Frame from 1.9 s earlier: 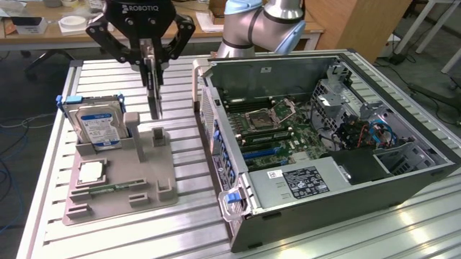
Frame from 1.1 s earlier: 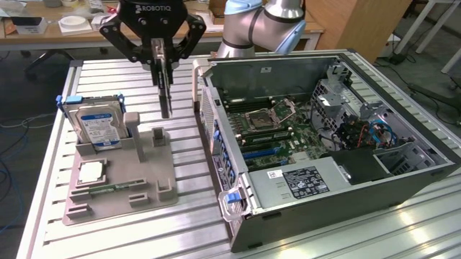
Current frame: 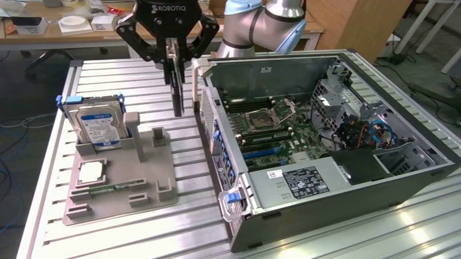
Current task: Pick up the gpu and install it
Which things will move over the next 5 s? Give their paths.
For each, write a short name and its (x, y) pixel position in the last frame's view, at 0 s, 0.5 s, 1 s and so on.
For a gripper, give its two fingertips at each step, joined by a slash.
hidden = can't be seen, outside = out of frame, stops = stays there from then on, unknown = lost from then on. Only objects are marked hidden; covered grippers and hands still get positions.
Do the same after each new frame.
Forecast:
graphics card: (175, 78) (180, 77) (185, 77) (190, 76) (194, 76) (199, 76) (202, 76) (206, 76) (210, 76) (215, 76) (219, 76)
gripper: (180, 84)/(169, 85) (185, 83)/(174, 84) (189, 83)/(179, 84) (193, 82)/(183, 83) (197, 82)/(186, 83) (200, 82)/(190, 83) (203, 81)/(193, 82) (207, 81)/(197, 82) (211, 81)/(201, 82) (216, 80)/(206, 81) (220, 80)/(210, 81)

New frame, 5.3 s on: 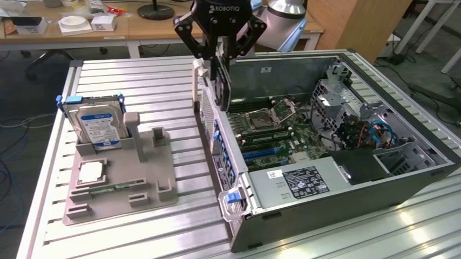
graphics card: (222, 76) (231, 75) (239, 74) (246, 73) (254, 73) (262, 72) (270, 71) (277, 70) (283, 70) (290, 69) (296, 68)
gripper: (222, 80)/(212, 80) (230, 79)/(221, 80) (240, 78)/(230, 79) (247, 77)/(237, 78) (253, 77)/(243, 78) (261, 76)/(252, 77) (271, 75)/(262, 76) (279, 74)/(270, 75) (284, 74)/(275, 75) (290, 73)/(282, 74) (298, 73)/(290, 73)

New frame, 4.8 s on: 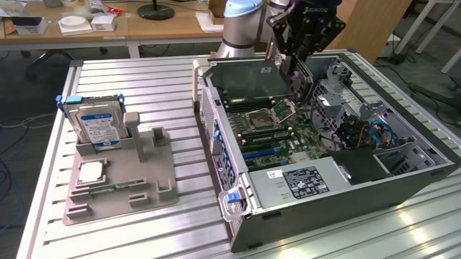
graphics card: (294, 68) (298, 68) (302, 67) (306, 67) (309, 67) stops
gripper: (295, 73)/(287, 74) (301, 72)/(293, 73) (304, 72)/(296, 73) (307, 72)/(299, 73) (313, 72)/(305, 72) stops

